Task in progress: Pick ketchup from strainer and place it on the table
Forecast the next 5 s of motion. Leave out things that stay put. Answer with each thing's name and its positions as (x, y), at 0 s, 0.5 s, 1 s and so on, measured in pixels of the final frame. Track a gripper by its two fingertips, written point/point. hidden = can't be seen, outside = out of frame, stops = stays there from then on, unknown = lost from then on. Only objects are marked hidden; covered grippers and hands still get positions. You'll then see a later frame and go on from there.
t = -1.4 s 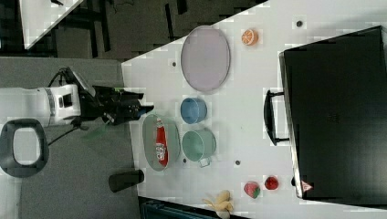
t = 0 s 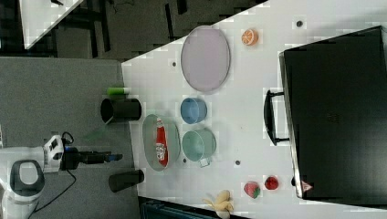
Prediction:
red ketchup bottle: (161, 144) (161, 144) (161, 144) (161, 144) (160, 144) (149, 145) (135, 142) (108, 126) (135, 101) (175, 74) (194, 83)
black robot gripper: (122, 157)/(112, 153) (136, 153)/(126, 151) (148, 151)/(138, 150) (159, 152)/(149, 150) (166, 152)/(157, 150) (157, 156)/(147, 153) (144, 154)/(133, 151) (118, 140)/(106, 137) (145, 118)/(133, 114) (185, 94)/(172, 89) (204, 102)/(191, 96)

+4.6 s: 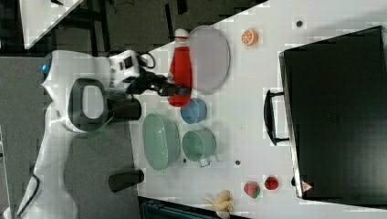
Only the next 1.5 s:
red ketchup bottle: (180, 71) (196, 84) (212, 98) (227, 108)
black robot gripper: (190, 91)/(177, 86) (205, 103)/(193, 98) (221, 115)/(209, 109) (235, 123)/(223, 116)

